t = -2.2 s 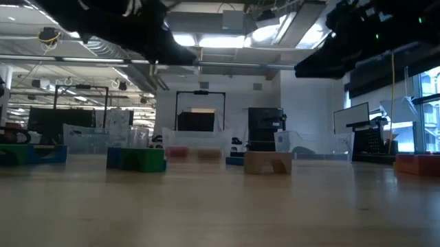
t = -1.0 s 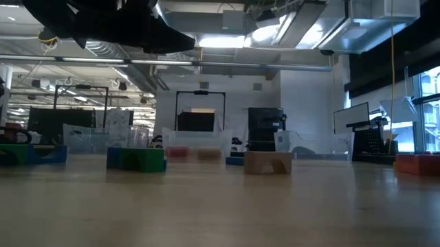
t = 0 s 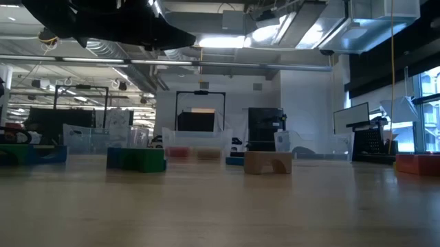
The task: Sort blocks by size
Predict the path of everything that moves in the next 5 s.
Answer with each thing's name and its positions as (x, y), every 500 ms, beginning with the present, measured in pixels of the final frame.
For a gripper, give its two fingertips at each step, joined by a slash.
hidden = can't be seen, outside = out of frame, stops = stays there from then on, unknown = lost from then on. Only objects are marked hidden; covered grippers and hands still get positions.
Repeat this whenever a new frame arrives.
blue cylinder block: hidden hidden hidden hidden hidden hidden (429, 77) (363, 79) (254, 82) (215, 107) (216, 126)
robot's left gripper: (194, 42)/(195, 40) (194, 40)/(195, 38) (194, 40)/(195, 38) (194, 41)/(195, 39) (194, 41)/(195, 39) (194, 41)/(195, 39) (194, 40)/(195, 38) (193, 47)/(194, 46) (190, 63)/(189, 63) stops
robot's right gripper: outside outside outside outside outside outside outside (311, 78)/(312, 77) (240, 81)/(244, 80) (218, 109)/(223, 108) (218, 130)/(224, 129)

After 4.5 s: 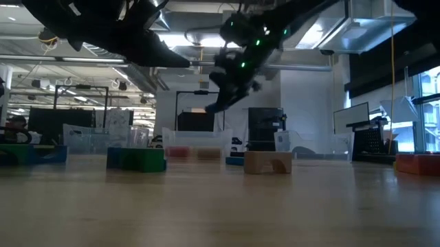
blue cylinder block: (215, 107) (216, 126) hidden hidden hidden hidden hidden hidden hidden hidden hidden
robot's right gripper: (218, 109)/(223, 108) (218, 130)/(224, 129) (215, 125)/(224, 124) (238, 76)/(244, 79) (312, 40)/(315, 51) outside outside outside outside outside outside

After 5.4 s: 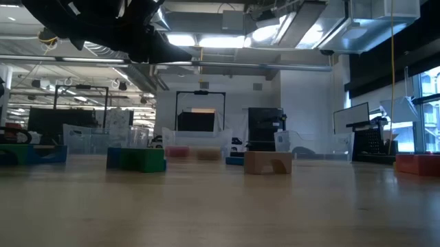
green cylinder block: hidden (324, 90) (270, 94) (215, 104) (210, 130) (197, 148) (194, 152) stops
robot's left gripper: (192, 57)/(191, 58) (191, 58)/(190, 59) (189, 66)/(188, 67) (185, 74)/(184, 76) (183, 80)/(181, 82) (166, 99)/(165, 99) (146, 93)/(145, 91) (105, 64)/(100, 48) outside outside outside
robot's right gripper: outside (343, 69)/(341, 67) (251, 122)/(254, 119) (210, 97)/(215, 98) (207, 114)/(214, 115) (201, 82)/(208, 84) outside/(219, 13) outside/(288, 26) (351, 15)/(327, 51) (331, 41)/(317, 65) (328, 41)/(316, 65)

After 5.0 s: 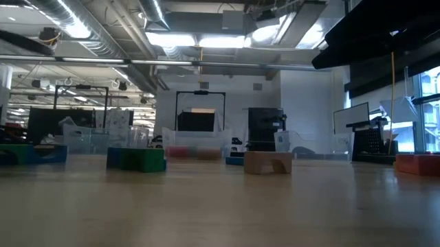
blue cylinder block: hidden hidden hidden hidden hidden (152, 77) (185, 89) (192, 117) (192, 135) (192, 142) hidden
robot's left gripper: outside outside outside outside outside (167, 78)/(171, 71) (200, 84)/(205, 83) (201, 114)/(204, 116) (196, 130)/(199, 133) (192, 115)/(196, 118) (171, 90)/(166, 89)
robot's right gripper: (328, 41)/(316, 65) (328, 41)/(316, 65) (327, 40)/(316, 65) (327, 41)/(316, 65) (321, 41)/(313, 65) (287, 60)/(291, 76) (277, 78)/(283, 81) (262, 107)/(267, 102) (256, 116)/(261, 112) (257, 117)/(262, 116) (253, 113)/(258, 114)

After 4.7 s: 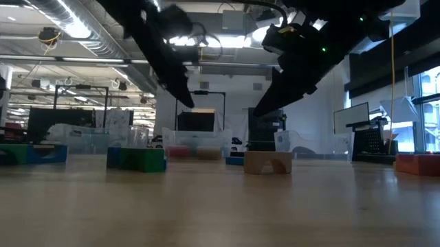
robot's left gripper: (188, 103)/(190, 105) (155, 82)/(144, 76) (99, 22)/outside outside outside outside outside outside outside outside outside
robot's right gripper: (254, 114)/(260, 114) (253, 108)/(257, 111) (258, 74)/(256, 87) (261, 66)/(259, 82) stops

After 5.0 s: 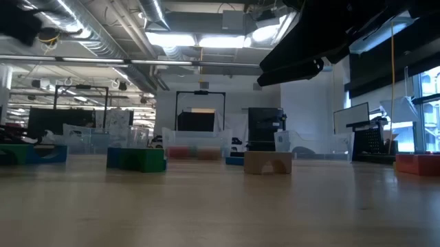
green cylinder block: hidden (109, 82) (180, 84) (190, 111) (195, 126) (201, 141) (203, 148) stops
natural wood arch block: (267, 163) (267, 163) (267, 163) (267, 163) (267, 163) (267, 163) (267, 163) (267, 163) (269, 163) (279, 145) (291, 122)
robot's left gripper: outside (131, 90)/(134, 87) (188, 84)/(191, 83) (190, 115)/(194, 117) (194, 132)/(197, 133) (193, 126)/(199, 128) (196, 94)/(202, 92) (179, 78)/(183, 74) (178, 73)/(180, 69) (178, 72)/(180, 69) (176, 77)/(178, 74)
robot's right gripper: (261, 68)/(259, 84) (260, 69)/(259, 83) (256, 78)/(259, 87) (250, 101)/(257, 101) (248, 115)/(254, 112) (263, 124)/(268, 122) (287, 116)/(286, 120) (269, 132)/(263, 136) (271, 174)/(266, 171) (278, 149)/(276, 148) (287, 107)/(290, 106)

